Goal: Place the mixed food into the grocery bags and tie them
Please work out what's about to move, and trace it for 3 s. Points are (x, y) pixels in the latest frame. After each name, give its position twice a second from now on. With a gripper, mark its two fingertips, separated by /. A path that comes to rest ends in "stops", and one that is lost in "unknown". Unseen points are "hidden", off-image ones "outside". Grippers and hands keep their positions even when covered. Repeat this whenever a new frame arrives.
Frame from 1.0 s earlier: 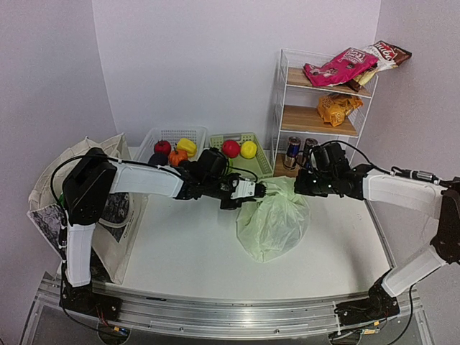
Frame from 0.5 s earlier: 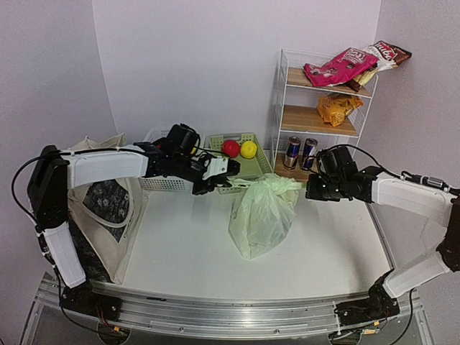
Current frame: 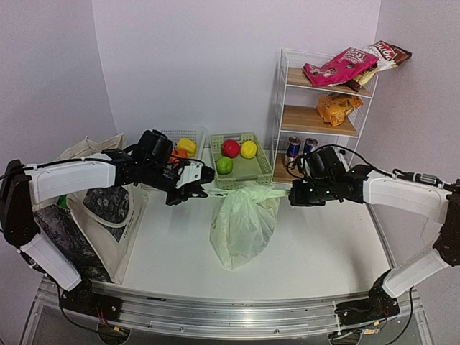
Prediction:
light green plastic bag: (244, 224) (232, 216) (220, 207) (217, 210) (217, 215) stops
robot's left gripper: (205, 194)/(205, 195) (187, 184)/(187, 185) (177, 171)/(178, 172) (173, 173)/(173, 174) (174, 184)/(174, 186) (169, 173)/(172, 195) (124, 115)/(141, 129)
robot's right gripper: (292, 197)/(292, 197) (263, 187)/(263, 187) (246, 183)/(246, 183) (248, 184)/(248, 184) (262, 189)/(262, 189) (259, 187)/(271, 186) (294, 159)/(315, 162)

